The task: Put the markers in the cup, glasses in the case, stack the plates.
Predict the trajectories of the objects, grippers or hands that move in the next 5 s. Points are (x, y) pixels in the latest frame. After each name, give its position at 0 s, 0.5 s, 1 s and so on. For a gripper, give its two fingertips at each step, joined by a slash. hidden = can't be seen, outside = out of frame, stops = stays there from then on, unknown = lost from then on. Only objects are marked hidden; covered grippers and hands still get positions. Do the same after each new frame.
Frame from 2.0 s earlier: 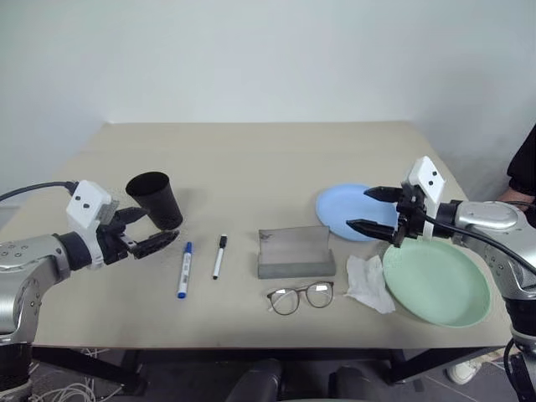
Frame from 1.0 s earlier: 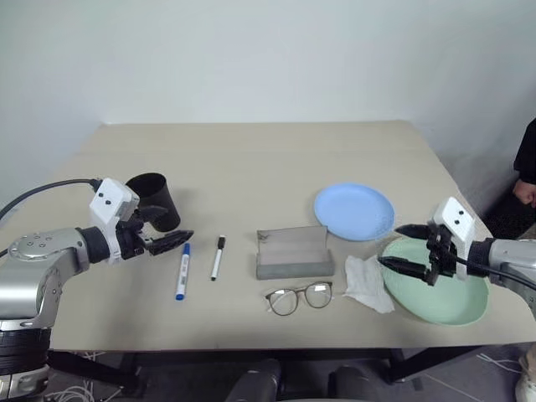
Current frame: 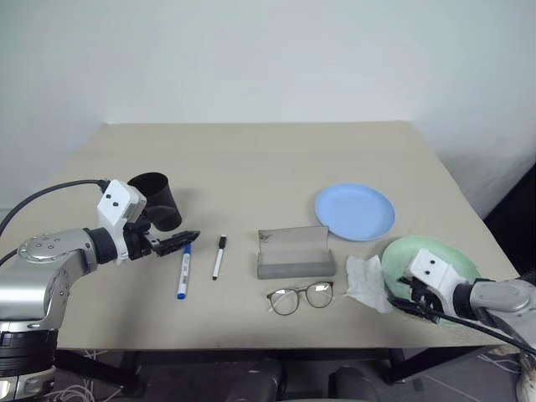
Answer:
green plate: (434, 280) (432, 245) (452, 220) (395, 189) (353, 196) (352, 205) stops
white tissue: (368, 283) (368, 283) (368, 283) (368, 283) (368, 283) (368, 283) (368, 283) (369, 282) (369, 280) (368, 256) (366, 232)
right gripper: (398, 279)/(387, 299) (416, 265)/(411, 272) (432, 239)/(427, 246) (383, 212)/(378, 219) (349, 218)/(344, 224) (361, 214)/(346, 241) (371, 223)/(361, 256) (374, 249)/(366, 271) (378, 270)/(373, 279) (382, 235)/(371, 250) (386, 200)/(369, 220)

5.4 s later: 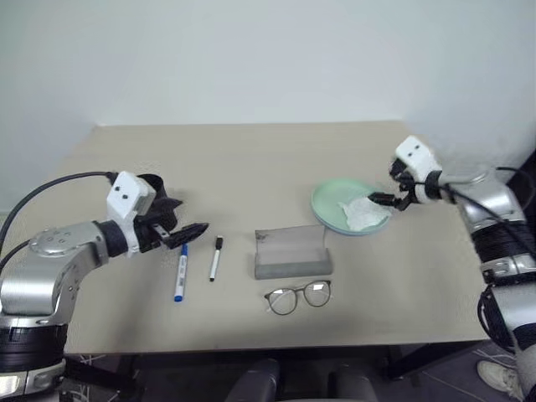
round eyeglasses: (301, 297) (301, 297) (301, 297) (301, 297) (301, 297) (301, 298) (302, 299) (304, 300) (305, 300) (305, 300) (311, 293)
left gripper: (183, 202)/(209, 224) (265, 234)/(276, 268) (283, 266)/(287, 304) (293, 273)/(295, 309) (301, 277)/(304, 309) (304, 286)/(306, 301) (310, 290)/(310, 295) (312, 288)/(313, 293) (308, 274)/(312, 296) (308, 291)/(310, 303) (315, 290)/(315, 295)
right gripper: (389, 173)/(368, 197) (370, 181)/(366, 215) (369, 200)/(370, 239) (373, 209)/(373, 251) (373, 209)/(371, 251) (372, 208)/(369, 249) (371, 207)/(367, 248) (369, 206)/(366, 247) stops

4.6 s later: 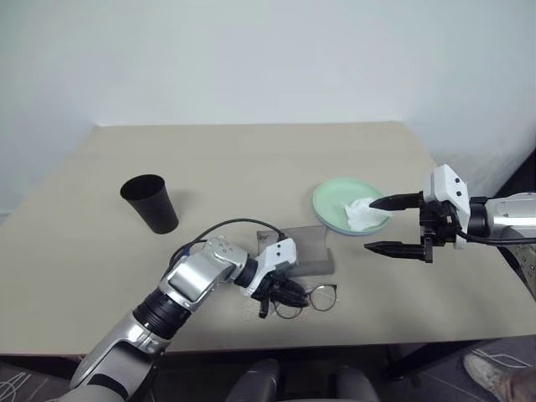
round eyeglasses: (305, 301) (312, 291) (285, 254) (289, 252) (287, 270) (284, 283) (284, 284) (284, 284) (284, 284) hidden hidden
grey glasses case: (295, 253) (295, 253) (295, 253) (294, 254) (289, 261) (287, 274) (287, 274) (288, 275) (288, 282) (289, 288) (289, 288)
left gripper: (308, 296)/(309, 305) (317, 288)/(317, 292) (287, 250)/(287, 255) (292, 249)/(292, 253) (290, 268)/(290, 273) (288, 269)/(289, 280) (289, 235)/(291, 248) (286, 240)/(286, 244) (285, 258)/(285, 261) (278, 253)/(278, 256) (268, 203)/(268, 205)
right gripper: (368, 205)/(363, 245) (366, 209)/(362, 248) (363, 205)/(358, 245) (361, 204)/(357, 245) (360, 205)/(356, 246) (358, 207)/(355, 247) (357, 207)/(353, 247) (354, 207)/(351, 247) (353, 206)/(350, 246) stops

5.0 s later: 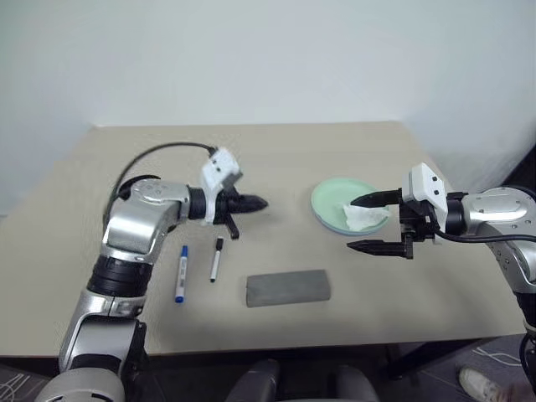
black-capped marker: (218, 258) (218, 258) (218, 258) (218, 258) (218, 258) (222, 260) (240, 210) (155, 126) (141, 146) (141, 164) (148, 179)
left gripper: (268, 203)/(268, 205) (241, 211)/(250, 213) (203, 215)/(241, 224) (202, 227)/(240, 236) (206, 237)/(240, 245) (224, 247)/(231, 249) (247, 190)/(254, 192) (151, 102)/(158, 103) (135, 120)/(143, 121) (135, 138)/(142, 139) (140, 153)/(154, 154)
right gripper: (350, 203)/(347, 245) (343, 204)/(341, 246) (338, 209)/(338, 249) (338, 208)/(337, 248) (338, 208)/(337, 248) (337, 208)/(335, 248) (335, 208)/(333, 248) (337, 182)/(333, 223) (352, 155)/(348, 192) stops

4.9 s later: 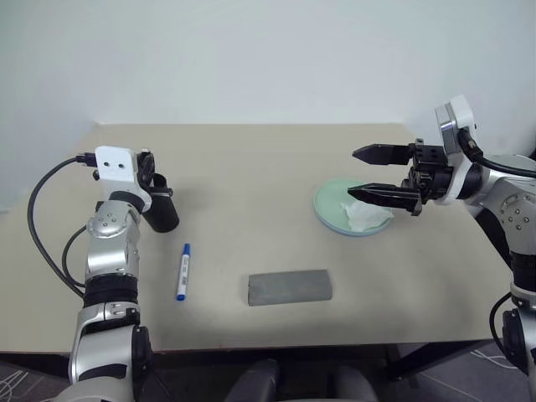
blue-capped marker: (183, 271) (183, 271) (183, 271) (183, 271) (183, 271) (183, 271) (183, 271) (187, 278) (178, 243) (185, 149) (147, 131)
left gripper: (143, 152)/(151, 153) (127, 155)/(167, 157) (157, 152)/(202, 157) (176, 213)/(217, 220) (178, 241)/(217, 249) (170, 250)/(209, 257) (174, 260)/(204, 266) (183, 271)/(192, 273) (175, 236)/(185, 238) (180, 143)/(191, 144) (139, 129)/(152, 129)
right gripper: (352, 154)/(347, 191) (352, 152)/(346, 188) (350, 152)/(344, 189) (347, 155)/(342, 192) (347, 156)/(341, 192) (346, 160)/(341, 196) (345, 160)/(340, 196) (345, 160)/(340, 196) (344, 159)/(339, 195) (340, 157)/(334, 193) (338, 157)/(331, 193)

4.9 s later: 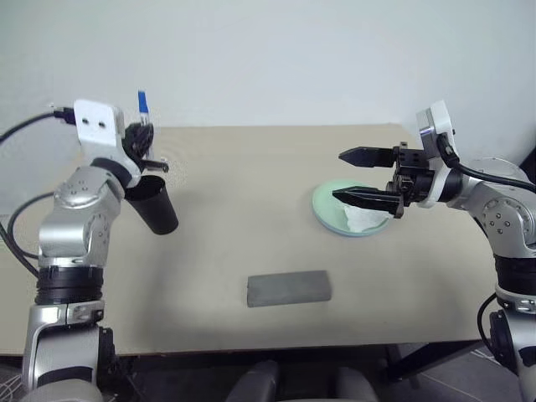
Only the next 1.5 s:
left gripper: (140, 126)/(152, 126) (134, 138)/(154, 140) (129, 150)/(156, 153) (119, 157)/(162, 163)

